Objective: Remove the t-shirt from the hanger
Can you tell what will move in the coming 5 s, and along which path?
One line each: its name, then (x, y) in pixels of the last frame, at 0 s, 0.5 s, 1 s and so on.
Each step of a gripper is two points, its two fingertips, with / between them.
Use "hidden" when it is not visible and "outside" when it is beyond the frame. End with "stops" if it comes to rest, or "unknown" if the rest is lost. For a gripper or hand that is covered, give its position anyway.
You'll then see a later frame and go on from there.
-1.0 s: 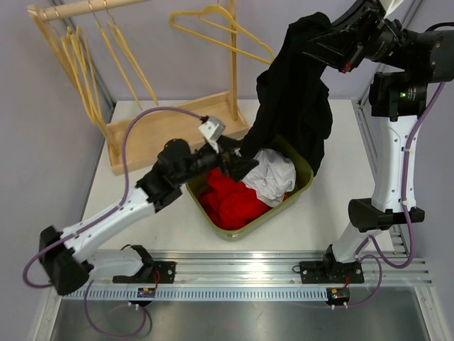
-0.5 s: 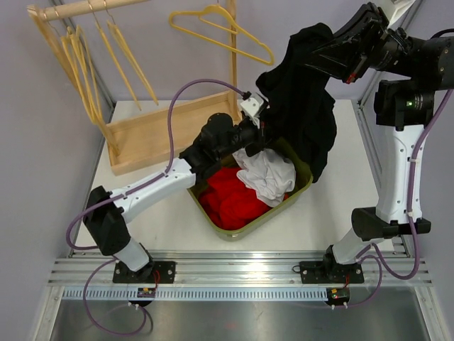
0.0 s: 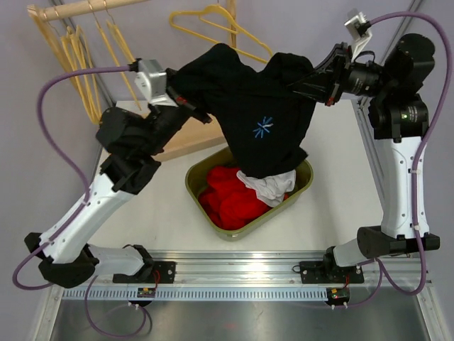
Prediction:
black t-shirt: (254, 108) (255, 142) (257, 173) (256, 177) (252, 173) (250, 175) (247, 183) stops
robot's left gripper: (232, 67)/(232, 68) (247, 109)/(247, 109) (241, 176)/(242, 176) (241, 186)/(245, 188) (216, 159)/(237, 173) (195, 177)/(217, 192) (187, 178)/(209, 193) (198, 180)/(218, 193) (216, 190)/(230, 196) (191, 161)/(214, 174) (157, 184)/(181, 188)
robot's right gripper: (288, 85)/(288, 85) (281, 127)/(281, 127) (276, 173)/(285, 162) (303, 161)/(322, 148) (299, 169)/(317, 159) (299, 170)/(317, 161) (299, 170)/(316, 160) (298, 171)/(315, 161) (299, 171)/(316, 161) (299, 170)/(318, 161) (322, 146)/(348, 146)

